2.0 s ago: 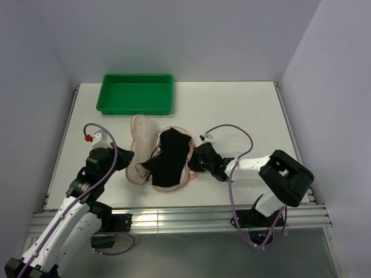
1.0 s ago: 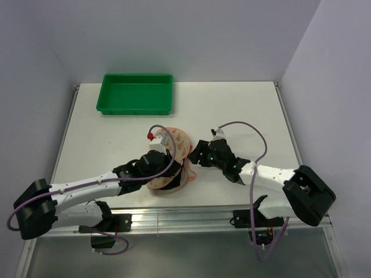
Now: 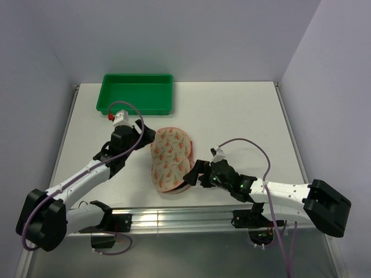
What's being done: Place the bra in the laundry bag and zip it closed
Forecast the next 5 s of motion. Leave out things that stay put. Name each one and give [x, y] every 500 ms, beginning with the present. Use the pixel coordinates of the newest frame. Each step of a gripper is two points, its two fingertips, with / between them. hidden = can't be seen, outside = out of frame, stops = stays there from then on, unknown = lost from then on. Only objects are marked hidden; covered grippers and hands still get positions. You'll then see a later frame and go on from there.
pink patterned mesh laundry bag: [172, 160] [172, 160] [172, 159] [172, 159] [173, 160] [175, 162] [173, 160] [174, 160] [177, 159] [183, 157] [187, 164]
robot's left gripper: [141, 138]/[155, 132] [142, 147]/[155, 141] [146, 145]/[158, 140] [147, 153]/[155, 149] [161, 165]/[163, 165] [164, 166]/[171, 164] [137, 142]/[150, 135] [137, 157]/[144, 153] [145, 162]/[145, 162] [155, 171]/[155, 171] [160, 166]/[160, 166]
robot's right gripper: [184, 177]/[198, 178] [181, 177]/[194, 178] [192, 174]/[192, 174] [190, 174]/[202, 175] [183, 179]/[196, 180] [193, 173]/[198, 174] [195, 166]/[196, 166] [194, 164]/[195, 163] [195, 150]/[196, 150] [189, 129]/[204, 126] [190, 178]/[202, 176]

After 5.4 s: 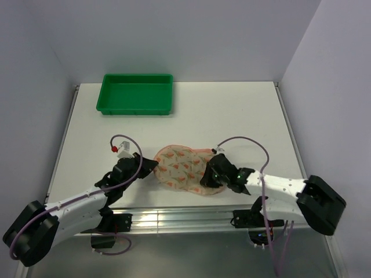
pink patterned mesh laundry bag: [190, 170] [184, 162] [180, 157] [175, 152] stops
robot's left gripper: [155, 163]/[157, 162] [146, 174]/[156, 167] [148, 176]/[158, 170] [156, 186]/[164, 183] [164, 185]/[169, 184] [172, 183]/[174, 183] [166, 182]/[174, 181] [170, 180]/[173, 180] [172, 180]/[172, 180] [169, 179]/[169, 179] [161, 184]/[161, 184]
robot's right gripper: [201, 181]/[202, 182] [187, 143]/[198, 141] [180, 180]/[193, 180] [169, 172]/[178, 177] [174, 173]/[176, 175] [175, 174]/[175, 174] [174, 171]/[174, 171] [174, 172]/[174, 172] [174, 172]/[174, 173] [173, 173]/[173, 173] [182, 174]/[182, 174]

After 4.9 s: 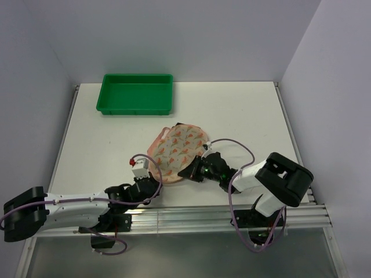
pink patterned mesh laundry bag: [177, 153] [179, 151] [184, 148] stops
robot's left gripper: [161, 184]/[161, 184] [164, 185]/[164, 185] [192, 178]/[192, 178] [192, 179]/[192, 179] [178, 181]/[178, 181] [164, 175]/[180, 178] [144, 159]/[148, 156] [143, 167]/[147, 164] [144, 169]/[148, 166] [142, 169]/[149, 164] [143, 165]/[152, 158]
robot's right gripper: [179, 173]/[179, 174] [183, 166]/[195, 168] [191, 175]/[202, 179] [196, 172]/[197, 172] [203, 168]/[203, 169] [204, 161]/[214, 165] [179, 151]/[183, 150] [158, 147]/[163, 144] [159, 143]/[162, 141] stops

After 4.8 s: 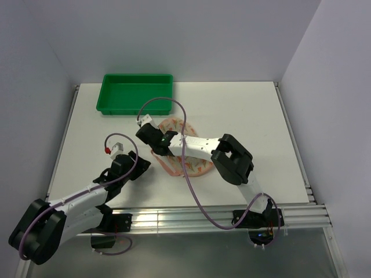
pink patterned mesh laundry bag: [183, 149] [183, 149] [184, 149] [172, 144] [179, 145] [191, 135] [184, 151] [180, 157] [180, 156] stops
black bra: hidden hidden [176, 147] [168, 138] [182, 140] [187, 133] hidden hidden hidden hidden hidden
robot's left gripper: [142, 168]/[149, 162] [147, 159]/[155, 153] [152, 155]/[152, 155] [150, 122]/[150, 122] [179, 121]/[179, 121] [161, 132]/[161, 132] [164, 152]/[164, 152] [149, 164]/[158, 160] [176, 178]/[178, 179] [193, 183]/[196, 184] [191, 182]/[197, 184]
robot's right gripper: [161, 143]/[161, 143] [161, 140]/[161, 140] [166, 140]/[166, 140] [188, 125]/[188, 125] [191, 124]/[191, 124] [198, 116]/[198, 116] [174, 135]/[174, 135] [178, 154]/[194, 150] [202, 179]/[214, 182] [200, 172]/[209, 176] [200, 170]/[206, 173]

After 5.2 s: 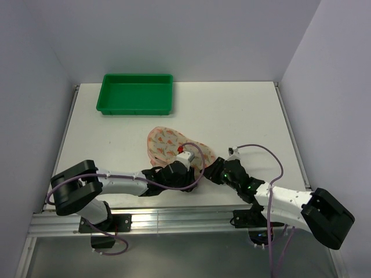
pink patterned mesh laundry bag: [179, 153] [178, 153] [178, 153] [178, 153] [178, 154] [176, 159] [177, 161] [185, 162] stops
robot's left gripper: [191, 182]/[197, 184] [186, 180]/[193, 182] [188, 179]/[194, 181] [191, 179]/[195, 180] [193, 179]/[193, 179] [178, 178]/[178, 178] [177, 178]/[177, 178] [190, 176]/[190, 176] stops
robot's right gripper: [201, 171]/[204, 172] [201, 170]/[203, 171] [201, 171]/[203, 171] [201, 171]/[202, 172] [202, 171]/[203, 172] [207, 162]/[208, 162] [203, 155]/[214, 159] [193, 165]/[202, 170] [190, 166]/[198, 172] [193, 169]/[201, 175] [195, 165]/[195, 165]

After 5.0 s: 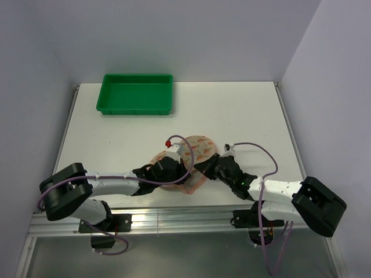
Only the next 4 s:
pink patterned mesh laundry bag: [184, 161] [195, 151] [185, 148] [189, 145] [188, 145] [191, 143] [200, 137] [184, 149] [180, 152]
robot's left gripper: [190, 175]/[190, 175] [173, 179]/[173, 179] [171, 178]/[171, 178] [189, 175]/[189, 175] [191, 176]/[191, 176] [177, 174]/[177, 174] [159, 174]/[159, 174] [150, 154]/[167, 153] [136, 143]/[155, 141]
robot's right gripper: [196, 165]/[196, 165] [209, 152]/[209, 152] [196, 139]/[205, 144] [193, 166]/[204, 170] [193, 165]/[196, 167] [202, 160]/[202, 160] [210, 153]/[210, 153] [192, 166]/[205, 168] [217, 140]/[233, 142]

